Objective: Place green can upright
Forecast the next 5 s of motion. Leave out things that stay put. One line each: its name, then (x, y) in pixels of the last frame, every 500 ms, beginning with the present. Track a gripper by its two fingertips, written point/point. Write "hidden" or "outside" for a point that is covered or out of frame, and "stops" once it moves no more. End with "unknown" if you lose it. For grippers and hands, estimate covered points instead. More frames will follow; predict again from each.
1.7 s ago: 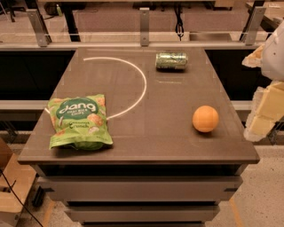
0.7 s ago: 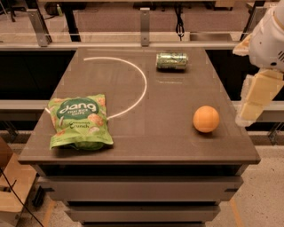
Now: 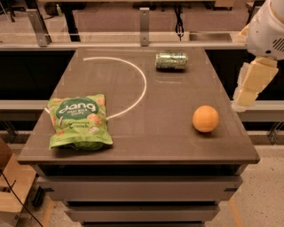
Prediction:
robot gripper: (238, 108)/(234, 40) (225, 102)/(221, 38) (212, 96)/(209, 35) (194, 84)/(192, 29) (186, 77)/(184, 25) (183, 80)/(182, 30) (181, 82)/(182, 34) (181, 82)/(182, 38) (178, 82)/(178, 41) (174, 82)/(173, 44) (171, 82)/(169, 45)

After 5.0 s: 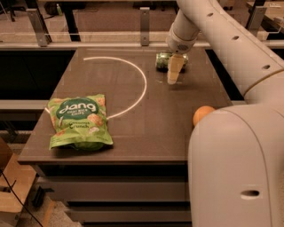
green soda can: (172, 61) (172, 61) (172, 67) (172, 64) (176, 57) (184, 48) (195, 39) (197, 37) (196, 37) (192, 44) (185, 53)
robot gripper: (171, 82)/(169, 45) (172, 83)/(169, 49) (171, 81)/(169, 56) (171, 75)/(170, 55) (175, 67)/(175, 47) (181, 58)/(183, 36) (190, 50)/(193, 28) (192, 47)/(198, 27) (190, 47)/(198, 28) (185, 53)/(195, 35) (177, 61)/(190, 45)

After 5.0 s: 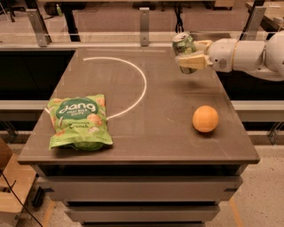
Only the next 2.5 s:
green soda can: (185, 53) (184, 58) (185, 62) (186, 66) (187, 68) (188, 69)
robot gripper: (177, 61)/(190, 45) (176, 64)/(190, 51) (176, 68)/(191, 56) (176, 70)/(192, 61) (176, 78)/(198, 62) (176, 84)/(203, 61)

